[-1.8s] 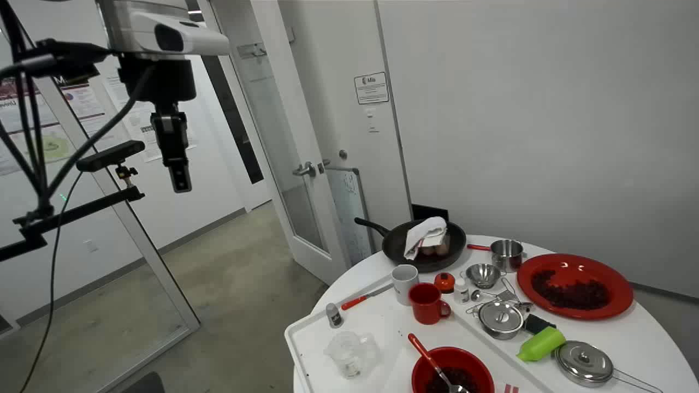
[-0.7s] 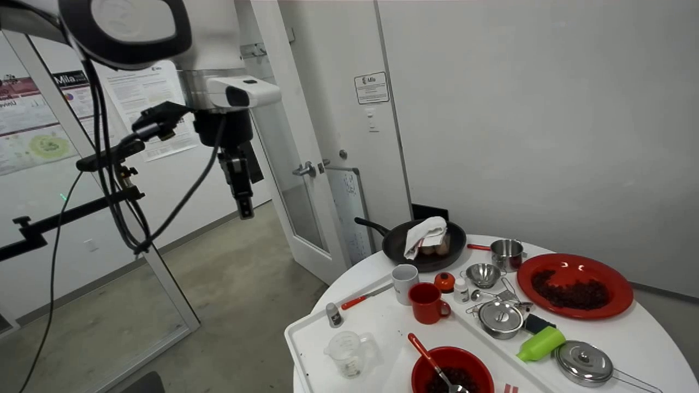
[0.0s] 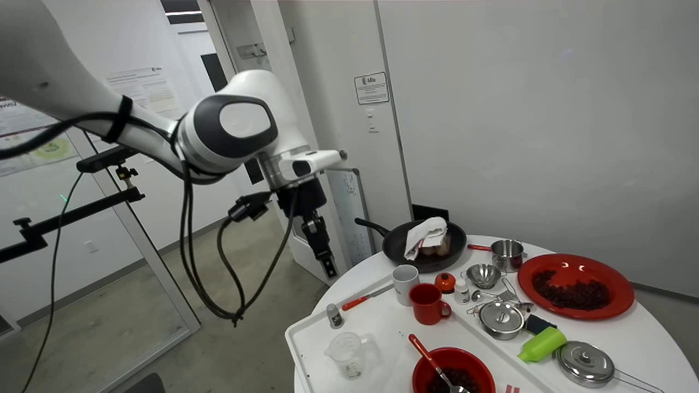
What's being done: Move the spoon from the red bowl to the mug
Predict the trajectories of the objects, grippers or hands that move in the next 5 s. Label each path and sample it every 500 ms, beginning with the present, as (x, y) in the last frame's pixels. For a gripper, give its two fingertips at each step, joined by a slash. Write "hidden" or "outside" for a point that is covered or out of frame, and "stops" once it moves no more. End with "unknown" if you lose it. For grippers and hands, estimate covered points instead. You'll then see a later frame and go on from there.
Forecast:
gripper: (335, 277)/(331, 262) (358, 311)/(357, 293) (367, 314)/(368, 302) (398, 308)/(388, 306) (423, 312)/(399, 311) (422, 322)/(395, 324) (417, 320)/(393, 328) (427, 330)/(405, 341) (427, 334)/(408, 344) (414, 340)/(397, 346) (416, 325)/(400, 332)

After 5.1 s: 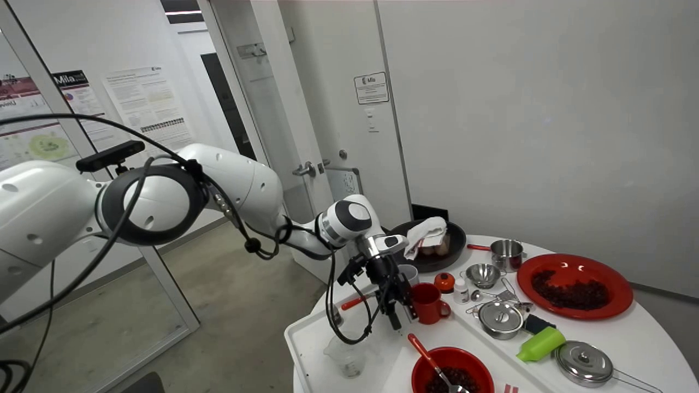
metal spoon with red handle: (438, 367) (438, 367) (438, 367) (438, 367) (441, 367) (443, 368) (446, 359) (451, 337) (450, 327) (440, 325) (438, 336)
gripper: (416, 323)/(400, 330) (415, 322)/(401, 330) (422, 323)/(407, 331) (427, 330)/(411, 337) (427, 339)/(417, 343) (425, 342)/(422, 343) (431, 330)/(428, 332) (434, 300)/(432, 301) (430, 297)/(428, 298) (421, 295)/(418, 296) (417, 300)/(414, 300)

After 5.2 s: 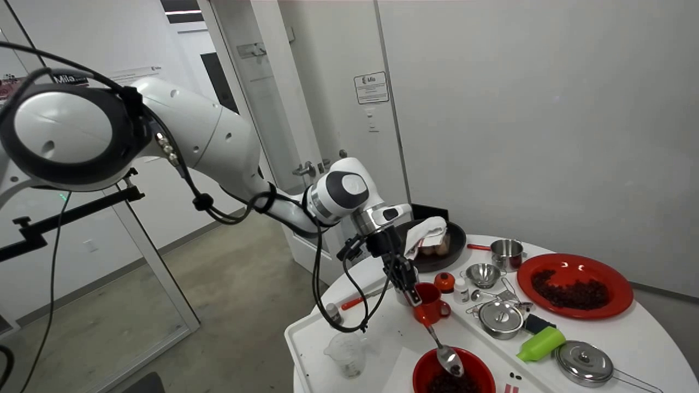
metal spoon with red handle: (438, 342) (434, 341) (435, 339) (438, 318) (426, 288) (409, 290) (405, 287) (408, 281) (409, 278) (412, 285) (414, 292)
gripper: (419, 305)/(416, 304) (417, 306)/(414, 305) (416, 303)/(413, 302) (417, 289)/(414, 289) (406, 252)/(402, 253) (392, 257)/(388, 257) (394, 276)/(390, 275) (398, 264)/(393, 264) (394, 253)/(390, 253) (403, 269)/(399, 269) (410, 271)/(405, 271)

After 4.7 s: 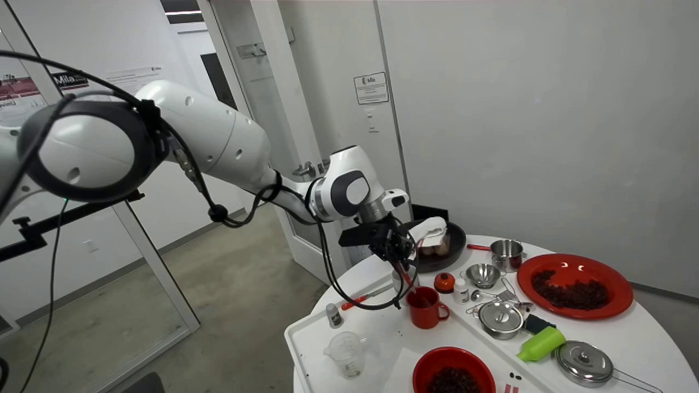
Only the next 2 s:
gripper: (407, 272)/(402, 272) (409, 275)/(404, 275) (411, 285)/(406, 285) (418, 288)/(402, 289) (425, 279)/(397, 281)

